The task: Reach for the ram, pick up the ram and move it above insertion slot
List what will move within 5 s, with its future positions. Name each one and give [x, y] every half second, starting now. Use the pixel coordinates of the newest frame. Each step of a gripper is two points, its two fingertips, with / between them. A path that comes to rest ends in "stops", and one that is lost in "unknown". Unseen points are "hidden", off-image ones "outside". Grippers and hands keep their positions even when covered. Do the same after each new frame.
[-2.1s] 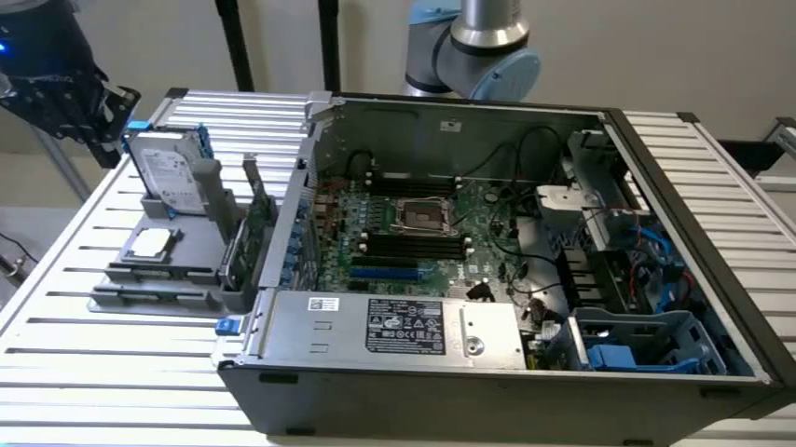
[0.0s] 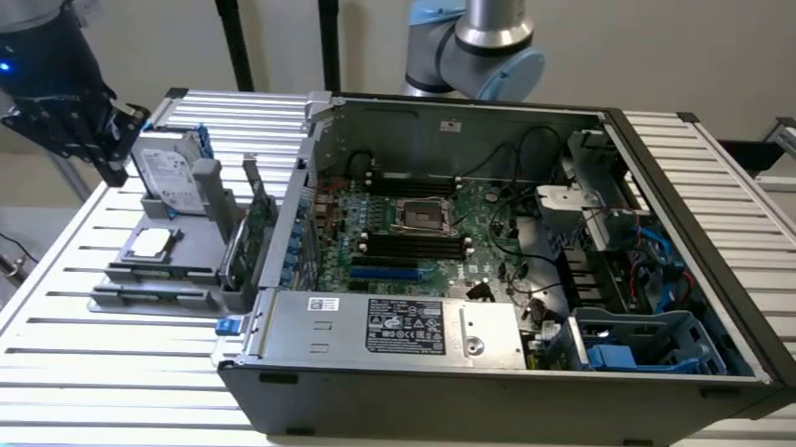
gripper: [119, 182]/[119, 182] [121, 191]/[120, 191] [119, 201]/[119, 201] [118, 213]/[117, 213] [117, 224]/[117, 224] stops

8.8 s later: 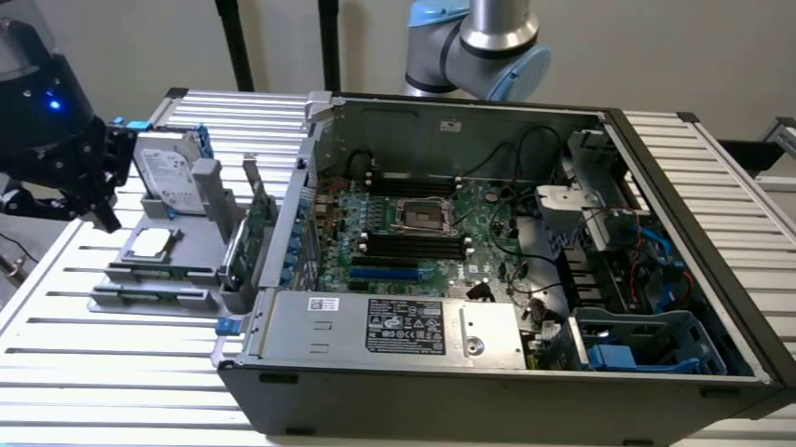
gripper: [110, 229]/[110, 230] [111, 231]/[111, 231] [112, 232]/[112, 232] [113, 232]/[113, 233] [113, 232]/[113, 233] [116, 229]/[111, 236] [122, 226]/[107, 245] [126, 231]/[111, 251] [129, 237]/[115, 256] [133, 242]/[119, 261] [136, 248]/[122, 267]

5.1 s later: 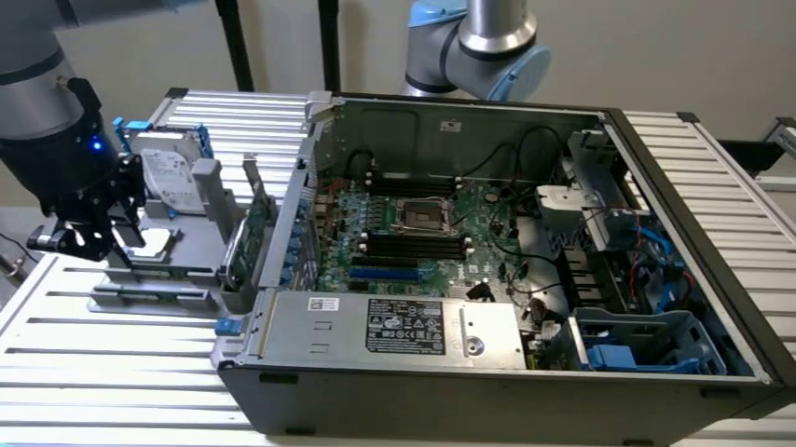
gripper: [136, 249]/[123, 268] [139, 254]/[127, 273] [143, 259]/[130, 278] [145, 264]/[133, 282] [148, 268]/[137, 287] [151, 273]/[140, 292] [154, 277]/[143, 296] [156, 282]/[146, 300] [159, 286]/[148, 304] stops

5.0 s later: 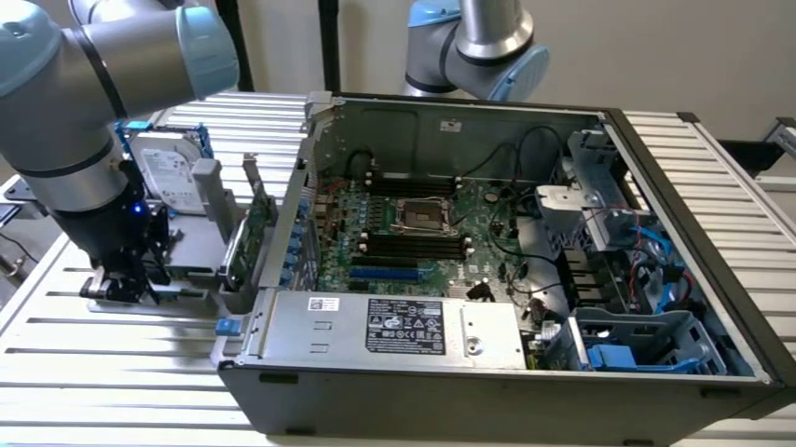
gripper: [161, 287]/[151, 306] [162, 288]/[152, 306] [162, 288]/[152, 306] [160, 293]/[156, 302] [159, 296]/[157, 299] [159, 296]/[157, 299] [159, 296]/[157, 298] [157, 294]/[156, 297] [156, 292]/[155, 294] [155, 288]/[153, 290] [152, 284]/[151, 287]

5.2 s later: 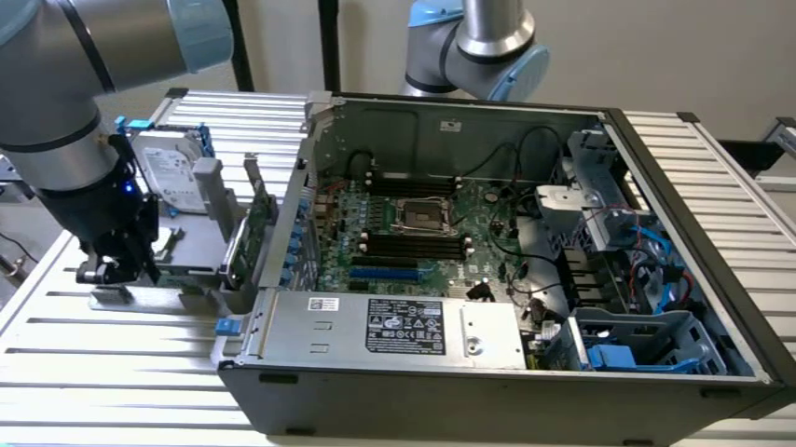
green RAM stick: [146, 281] [141, 271] [137, 260] [135, 247] [136, 233] [137, 220] [141, 207] [158, 196] [175, 186] [192, 175] [209, 165]
gripper: [151, 282]/[150, 285] [146, 273]/[144, 276] [141, 261]/[140, 263] [140, 248]/[139, 251] [140, 235]/[139, 238] [140, 221]/[139, 224] [149, 207]/[148, 210] [166, 193]/[165, 196] [184, 179]/[183, 181] [205, 170]/[204, 173] [228, 165]/[227, 167]

